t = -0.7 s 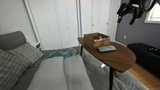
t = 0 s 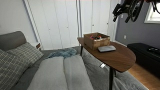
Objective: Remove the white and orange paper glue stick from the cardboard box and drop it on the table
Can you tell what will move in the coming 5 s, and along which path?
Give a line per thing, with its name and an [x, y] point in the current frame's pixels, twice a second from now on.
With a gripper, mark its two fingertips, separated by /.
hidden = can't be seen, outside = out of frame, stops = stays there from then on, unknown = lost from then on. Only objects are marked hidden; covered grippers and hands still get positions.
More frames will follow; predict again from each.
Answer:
white and orange glue stick: [100, 38] [100, 38] [100, 38] [100, 38] [100, 38] [100, 38] hidden [102, 27] [111, 33] [117, 38] [117, 39]
gripper: [125, 23]/[114, 22] [115, 22]/[106, 22] [108, 30]/[100, 30] [104, 34]/[97, 34] [105, 34]/[98, 34] [103, 38]/[97, 38] [100, 38]/[98, 38] [102, 23]/[99, 23] [115, 25]/[112, 25] [119, 36]/[116, 35] [119, 39]/[116, 39]

